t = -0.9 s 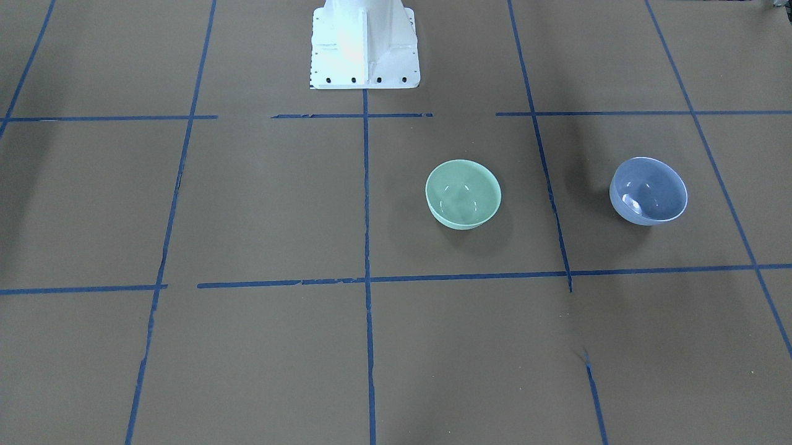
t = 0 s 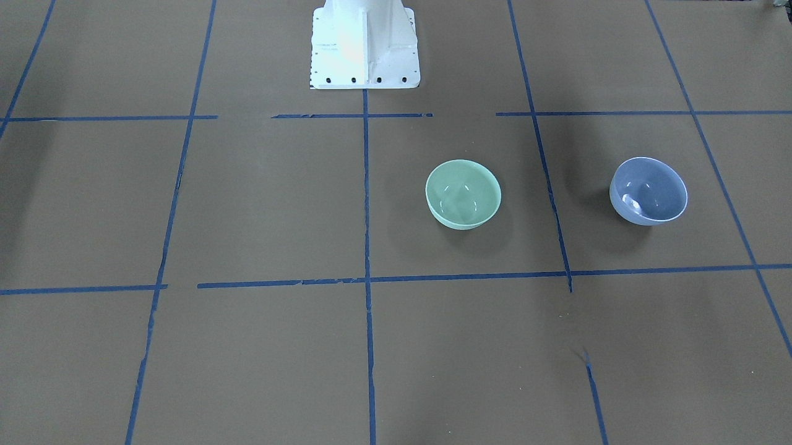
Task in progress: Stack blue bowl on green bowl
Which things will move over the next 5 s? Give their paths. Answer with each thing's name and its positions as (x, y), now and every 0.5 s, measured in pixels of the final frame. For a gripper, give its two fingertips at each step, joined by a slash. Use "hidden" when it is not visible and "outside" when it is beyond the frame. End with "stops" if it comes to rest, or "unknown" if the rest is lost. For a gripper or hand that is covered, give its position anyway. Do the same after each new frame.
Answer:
blue bowl: (648, 192) (648, 192) (648, 192) (651, 190) (670, 176) (689, 162) (685, 151) (621, 148) (558, 144) (521, 151) (495, 161)
robot's left gripper: outside (779, 177)/(735, 176) (709, 191)/(670, 190) (691, 194)/(654, 193) (671, 194)/(669, 194) (684, 171)/(682, 171) (759, 152)/(756, 152) (729, 141)/(727, 142) (600, 142)/(598, 142) (525, 164)/(523, 164) (510, 172)/(508, 172)

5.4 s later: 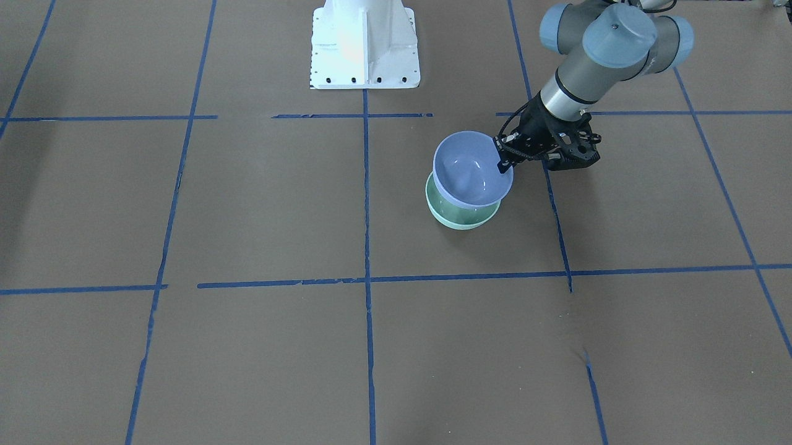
blue bowl: (473, 171) (470, 177) (468, 184) stops
robot's left gripper: (503, 169)/(501, 169) (502, 169)/(495, 169) (516, 162)/(480, 163) (568, 173)/(525, 169) (717, 192)/(659, 184) outside/(788, 174) outside outside stops

